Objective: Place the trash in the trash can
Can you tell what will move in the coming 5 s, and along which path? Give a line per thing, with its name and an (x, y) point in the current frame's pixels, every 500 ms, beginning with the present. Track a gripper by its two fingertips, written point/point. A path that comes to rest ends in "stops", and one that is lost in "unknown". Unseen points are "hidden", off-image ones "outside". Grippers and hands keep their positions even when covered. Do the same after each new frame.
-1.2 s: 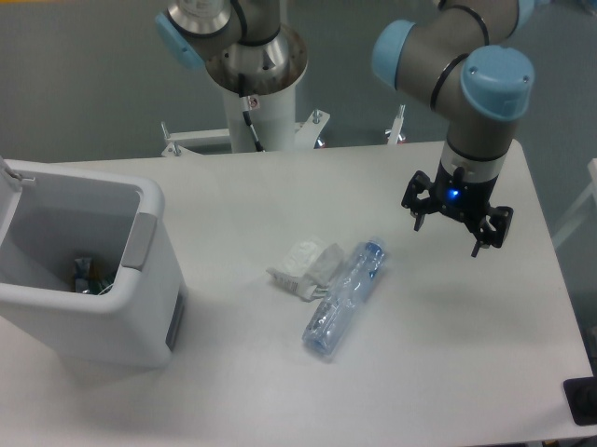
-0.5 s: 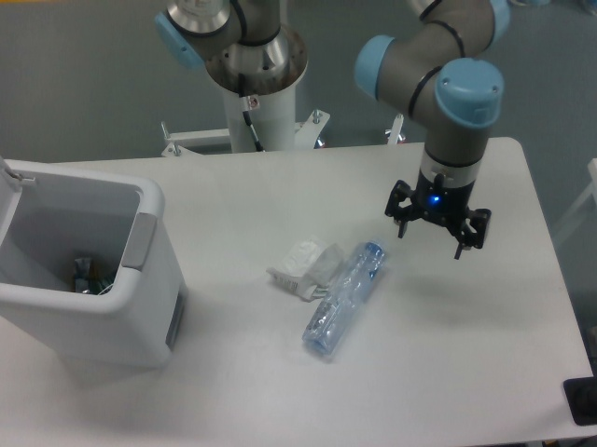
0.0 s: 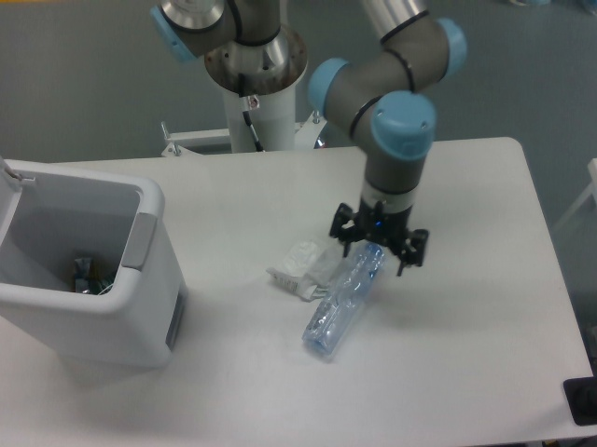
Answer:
clear plastic bottle: (344, 298) (344, 298) (344, 298) (346, 301) (351, 303) (348, 327) (314, 328) (217, 283) (77, 252) (40, 240) (59, 242)
black two-finger gripper: (344, 256)/(399, 276) (318, 281)/(371, 301) (303, 302)/(354, 322) (307, 320)/(353, 337) (325, 335)/(349, 341) (324, 352)/(355, 359) (289, 335)/(331, 352) (199, 259)/(242, 289) (43, 219)/(73, 265) (1, 221)/(17, 266) (87, 234)/(118, 272)

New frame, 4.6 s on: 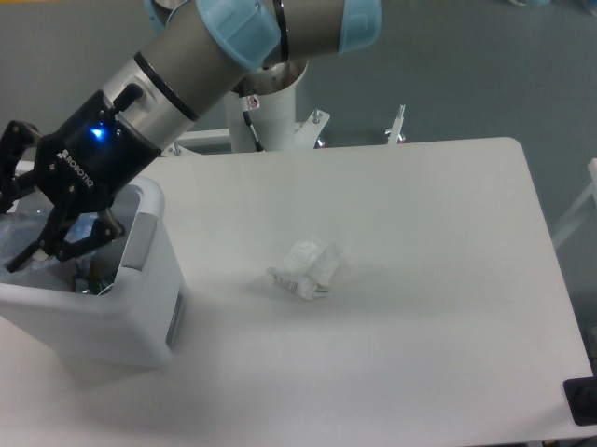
clear plastic bottle: (39, 238) (65, 243) (90, 247) (104, 250) stops
crumpled white wrapper: (307, 269) (307, 269) (307, 269) (307, 269) (307, 269) (306, 271) (302, 279) (316, 294) (312, 322) (193, 290) (73, 258)
black two-finger gripper: (0, 223)/(13, 267) (112, 237)/(148, 274) (223, 250)/(283, 280) (292, 256)/(360, 280) (308, 254)/(363, 272) (302, 257)/(340, 272) (316, 265)/(324, 268) (335, 277)/(340, 279) (339, 297)/(346, 298) (223, 266)/(231, 268) (107, 236)/(116, 239)

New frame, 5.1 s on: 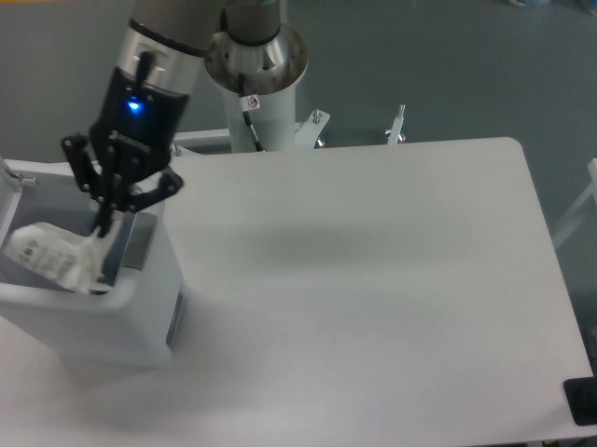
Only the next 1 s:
crumpled white wrapper: (60, 254) (75, 269) (91, 284)
black two-finger gripper: (94, 233)/(103, 236) (182, 240)/(221, 247) (270, 246)/(339, 257)

